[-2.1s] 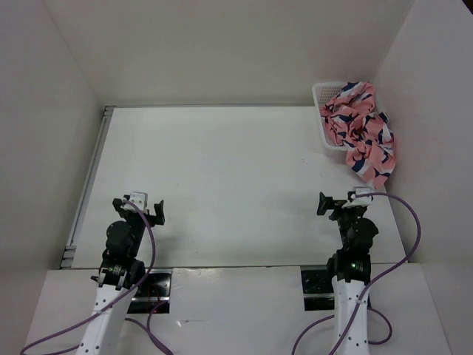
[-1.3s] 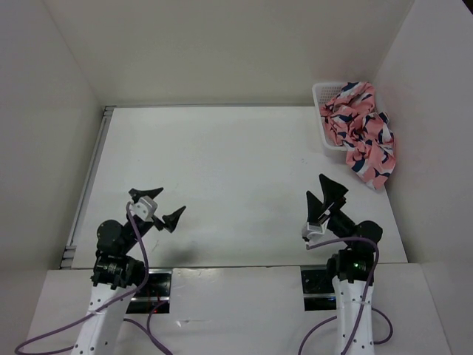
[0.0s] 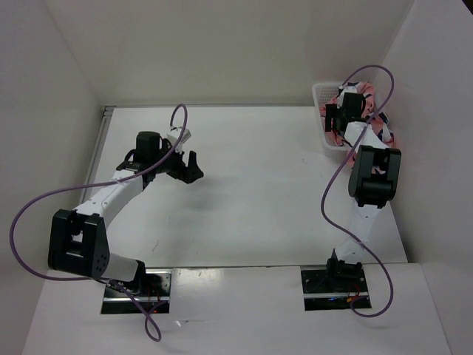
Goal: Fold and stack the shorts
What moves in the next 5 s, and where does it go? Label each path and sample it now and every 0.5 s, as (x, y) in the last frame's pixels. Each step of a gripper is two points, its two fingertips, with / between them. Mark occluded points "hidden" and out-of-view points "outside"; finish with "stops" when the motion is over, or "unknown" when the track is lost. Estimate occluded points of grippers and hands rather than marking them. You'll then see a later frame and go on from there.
pink shark-print shorts: (361, 134) (361, 134) (327, 103) (286, 117) (259, 171) (262, 169) (257, 167) (222, 172) (208, 175) (205, 177) (203, 177)
robot's left gripper: (187, 165)/(203, 174) (186, 165)/(203, 175) (175, 163)/(194, 173) (153, 153)/(175, 161) (167, 166)/(186, 175) (161, 162)/(182, 168) (149, 160)/(172, 165) (133, 153)/(158, 156) (157, 169)/(178, 176) (157, 176)/(178, 182) (153, 174)/(175, 180)
robot's right gripper: (331, 126)/(349, 126) (344, 126)/(344, 126) (372, 27)/(372, 27) (225, 44)/(254, 36) (226, 94)/(248, 86) (216, 135)/(232, 126) (200, 158)/(200, 158) (166, 101)/(187, 100) (233, 110)/(253, 108) (256, 169)/(262, 166) (235, 211)/(237, 205)

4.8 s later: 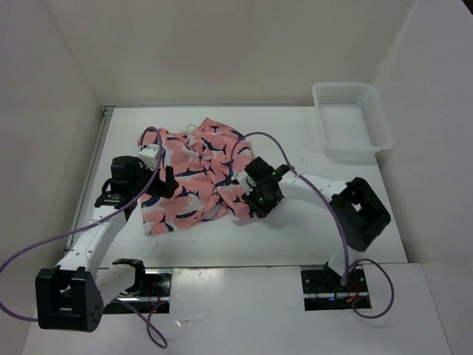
pink shark-print shorts: (203, 177) (203, 177) (200, 180) (168, 189) (157, 192) (158, 192) (210, 186) (220, 180) (220, 180) (220, 180) (218, 166)
robot's left gripper: (157, 177)/(178, 184) (148, 172)/(170, 177) (146, 170)/(169, 175) (95, 148)/(124, 147) (93, 159)/(122, 156) (99, 165)/(127, 164) (149, 178)/(171, 182) (199, 221)/(212, 238) (191, 241)/(202, 262) (189, 253)/(190, 255) (194, 226)/(194, 226)
robot's right gripper: (259, 216)/(261, 213) (216, 193)/(225, 176) (234, 202)/(234, 202) (139, 201)/(147, 180) (202, 159)/(217, 146) (209, 169)/(209, 169) (272, 164)/(272, 164) (280, 182)/(280, 182) (283, 183)/(287, 184) (280, 181)/(297, 182) (285, 181)/(285, 181)

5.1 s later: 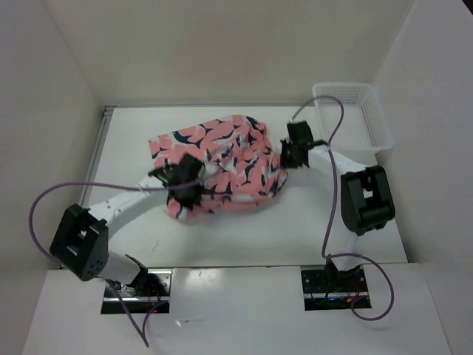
pink shark-print shorts: (218, 164) (228, 87) (236, 164) (232, 184) (233, 198) (234, 200) (234, 199) (231, 192) (231, 192) (231, 192) (232, 187)
robot's left gripper: (192, 204)/(192, 204) (137, 92)/(137, 92) (150, 208)/(150, 208) (153, 222)/(154, 223) (165, 189)/(178, 196) (191, 144)/(200, 148) (188, 146)/(196, 149) (168, 120)/(179, 122) (200, 105)/(215, 110) (194, 121)/(209, 126) (211, 127)/(211, 127)
robot's right gripper: (281, 165)/(281, 165) (289, 78)/(289, 78) (285, 187)/(285, 187) (290, 197)/(293, 193) (307, 220)/(314, 195) (275, 175)/(278, 172) (275, 159)/(278, 158) (260, 132)/(275, 126) (271, 152)/(286, 145) (275, 161)/(291, 152) (284, 160)/(285, 159)

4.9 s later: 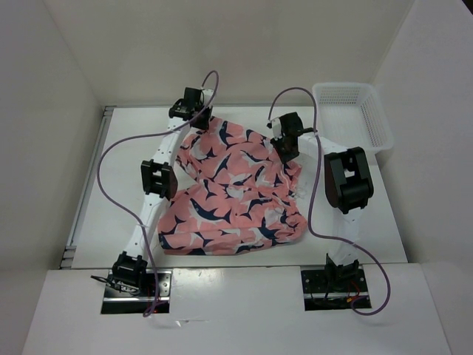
pink shark-print shorts: (231, 192) (234, 165) (232, 168) (231, 169) (231, 170) (228, 171) (227, 170) (227, 169) (227, 169) (227, 169) (228, 159)
robot's left gripper: (209, 127)/(209, 127) (193, 102)/(197, 103) (171, 100)/(181, 101) (162, 187)/(177, 190) (167, 183)/(176, 185) (172, 177)/(172, 177) (159, 155)/(168, 157) (174, 212)/(185, 219) (167, 231)/(177, 241) (175, 227)/(175, 227) (173, 195)/(173, 195)
robot's right gripper: (282, 161)/(285, 159) (279, 133)/(288, 130) (282, 151)/(301, 141) (289, 182)/(305, 170) (292, 199)/(307, 187) (303, 197)/(303, 197) (299, 205)/(309, 193) (294, 199)/(307, 184) (299, 198)/(310, 180) (293, 218)/(296, 200) (290, 204)/(290, 204)

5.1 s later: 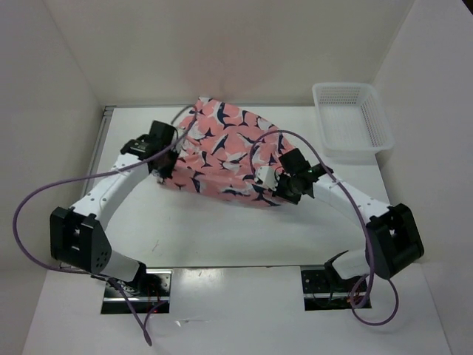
pink shark-print shorts: (228, 156) (223, 160) (223, 162) (230, 160) (231, 162) (231, 163) (229, 165) (224, 170) (218, 179) stops
robot's left gripper: (167, 176)/(167, 176) (147, 158)/(147, 158) (179, 108)/(179, 108) (204, 96)/(207, 97) (179, 100)/(200, 105) (171, 130)/(190, 131) (181, 146)/(189, 146) (178, 168)/(179, 168) (157, 182)/(174, 181) (159, 159)/(174, 159) (168, 155)/(174, 155)
robot's right gripper: (285, 198)/(285, 198) (269, 196)/(269, 196) (285, 177)/(285, 177) (290, 175)/(295, 172) (288, 172)/(306, 164) (283, 182)/(301, 179) (272, 192)/(288, 188) (282, 182)/(282, 182) (272, 151)/(289, 143) (275, 179)/(291, 171) (273, 184)/(288, 176)

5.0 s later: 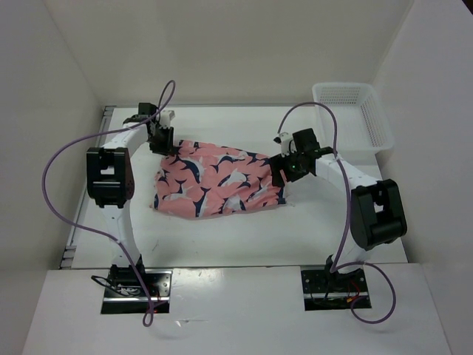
pink shark-print shorts: (217, 180) (217, 179) (213, 174) (214, 175) (219, 173) (222, 174) (230, 173) (238, 168) (245, 165) (256, 155) (251, 158)
robot's left gripper: (169, 155)/(174, 155) (173, 148)/(173, 148) (173, 129)/(174, 129) (161, 138)/(177, 139) (155, 167)/(174, 167) (152, 175)/(172, 176) (170, 172)/(189, 176) (236, 163)/(250, 172) (237, 165)/(252, 175) (194, 160)/(212, 167) (213, 168)/(222, 171)
robot's right gripper: (273, 184)/(288, 177) (270, 193)/(284, 186) (272, 192)/(286, 185) (269, 185)/(283, 187) (278, 184)/(279, 184) (280, 178)/(280, 178) (288, 152)/(288, 152) (293, 151)/(293, 151) (298, 146)/(298, 146) (306, 127)/(306, 127) (270, 135)/(270, 135)

